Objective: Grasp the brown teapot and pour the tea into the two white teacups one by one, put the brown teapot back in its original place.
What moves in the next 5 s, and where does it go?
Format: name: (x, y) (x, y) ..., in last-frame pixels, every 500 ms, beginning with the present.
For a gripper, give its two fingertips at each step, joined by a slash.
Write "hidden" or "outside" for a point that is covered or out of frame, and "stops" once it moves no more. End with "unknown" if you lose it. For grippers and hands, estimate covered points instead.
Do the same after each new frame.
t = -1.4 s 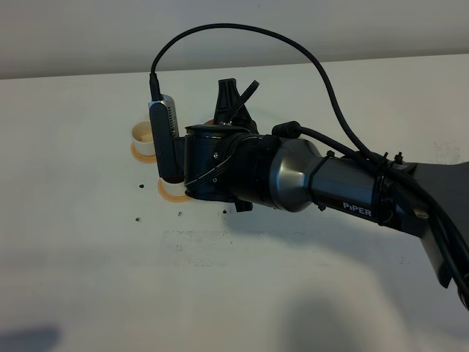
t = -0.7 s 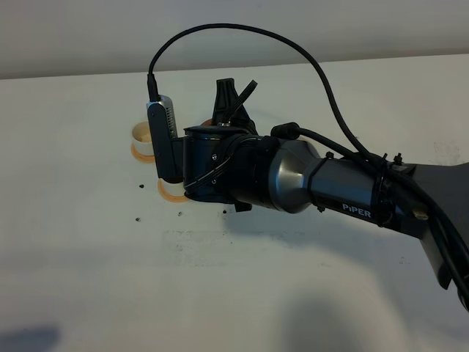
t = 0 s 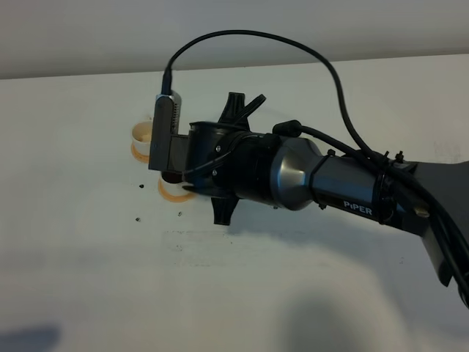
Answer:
brown teapot: hidden hidden hidden (209, 177) (202, 141) (195, 107) (190, 106) (184, 105) (173, 115) (176, 115) (181, 113)
black robot gripper: (232, 172)/(234, 164) (232, 186)/(236, 177) (233, 199)/(238, 191) (231, 190)/(237, 183) (224, 155)/(230, 147) (217, 120)/(223, 113) (212, 118)/(217, 111) (205, 117)/(210, 110) (194, 125)/(198, 118) (198, 123)/(201, 115) (204, 119)/(205, 111)

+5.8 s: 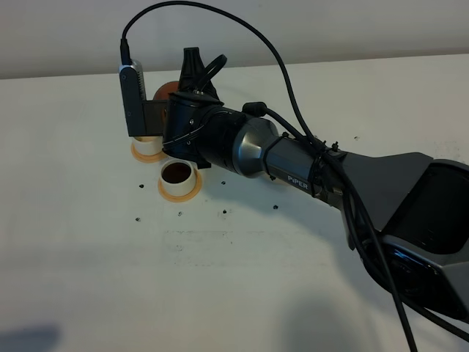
brown teapot: (176, 106) (174, 105) (170, 104) (171, 103) (172, 100) (173, 95) (173, 93) (175, 92) (177, 90) stops
black robot gripper: (199, 109)/(199, 101) (198, 106)/(197, 98) (193, 103)/(191, 95) (194, 101)/(192, 93) (195, 97)/(192, 89) (195, 91)/(192, 84) (195, 89)/(191, 81) (197, 87)/(193, 79) (198, 84)/(193, 77) stops

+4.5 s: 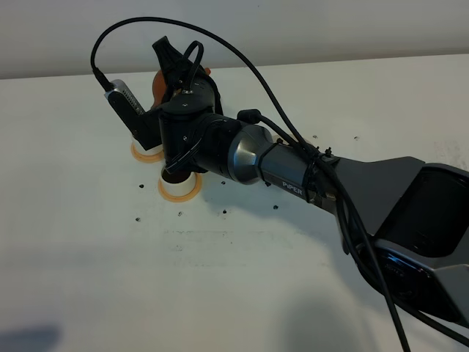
brown teapot: (177, 89) (177, 87) (177, 87) (176, 87) (173, 88) (174, 87) (177, 84) (181, 82) (186, 101) (192, 120) (207, 118)
black robot gripper: (198, 83)/(193, 76) (198, 81)/(193, 74) (198, 80)/(193, 73) (197, 80)/(192, 74) (194, 82)/(189, 75) (195, 84)/(192, 77) (199, 87)/(200, 80) (204, 91)/(208, 84) (208, 112)/(213, 105) (213, 132)/(218, 126) (226, 132)/(232, 126)

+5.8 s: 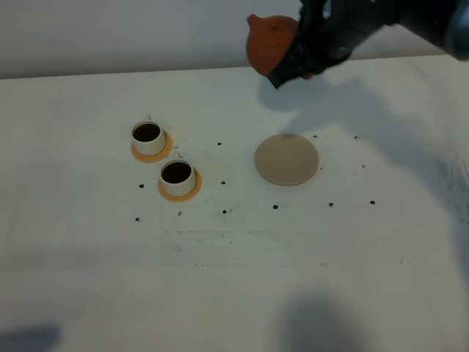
brown teapot: (276, 46) (299, 120) (292, 139) (287, 144) (285, 151) stops
black robot gripper: (298, 72)/(306, 67) (315, 145)/(323, 141) (307, 164)/(316, 160) (303, 168)/(311, 164) (300, 175)/(308, 171) (297, 181)/(312, 173) (332, 165)/(351, 149) (389, 138)/(403, 114) outside outside outside

